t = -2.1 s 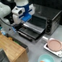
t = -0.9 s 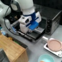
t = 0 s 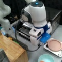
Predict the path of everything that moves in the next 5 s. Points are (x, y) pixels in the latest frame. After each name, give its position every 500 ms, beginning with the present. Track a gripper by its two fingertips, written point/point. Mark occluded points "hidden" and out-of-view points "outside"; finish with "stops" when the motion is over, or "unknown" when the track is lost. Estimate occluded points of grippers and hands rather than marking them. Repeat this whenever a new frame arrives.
gripper: (40, 45)/(46, 39) (44, 51)/(51, 44) (43, 59)/(49, 51) outside/(49, 55) outside/(49, 56) outside/(49, 57) outside/(49, 57) outside/(48, 58) outside/(49, 59) outside/(49, 59) outside/(49, 60)

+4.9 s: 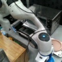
gripper: outside/(49, 60) outside/(48, 61) outside/(49, 61) (45, 60)/(47, 57) (47, 56)/(49, 53) (51, 50)/(53, 48) (54, 46)/(56, 43) (56, 43)/(58, 41) (56, 44)/(58, 42) (56, 45)/(58, 42) (55, 46)/(58, 42)

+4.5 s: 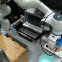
gripper: (56, 45)/(58, 42) (55, 46)/(58, 42) (53, 47)/(58, 42) (53, 46)/(58, 41) (51, 45)/(57, 39) (49, 49)/(53, 43) (45, 55)/(49, 47) outside/(45, 54) outside/(44, 59) outside outside

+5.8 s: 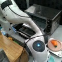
teal bowl: (47, 61) (47, 61) (47, 61) (47, 61) (47, 61) (46, 60) (46, 57) (46, 54) (47, 46) (47, 39) (45, 34)
gripper: outside outside outside outside outside outside outside (41, 60)/(41, 60) (44, 52)/(44, 52) (42, 44)/(43, 44) (40, 38)/(40, 38)

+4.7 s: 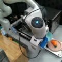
teal bowl: (46, 36) (44, 32) (40, 29) (37, 27) (35, 26) (33, 25) (34, 25) (36, 24) stops
gripper: (41, 41)/(41, 41) (40, 37)/(40, 37) (36, 33)/(36, 33) (31, 31)/(32, 31) (31, 29)/(31, 29) (29, 29)/(29, 29) (32, 28)/(32, 28) (33, 27)/(33, 27) (32, 28)/(33, 27) (31, 30)/(34, 25) (30, 31)/(33, 25)

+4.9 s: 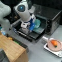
gripper: (30, 31)/(33, 25) (29, 31)/(33, 25) (28, 30)/(33, 25) (29, 32)/(34, 27) (32, 33)/(38, 29) (37, 35)/(43, 30) (39, 36)/(45, 31) (42, 38)/(48, 33) (47, 39)/(52, 34) (50, 41)/(55, 36) (52, 44)/(57, 38)

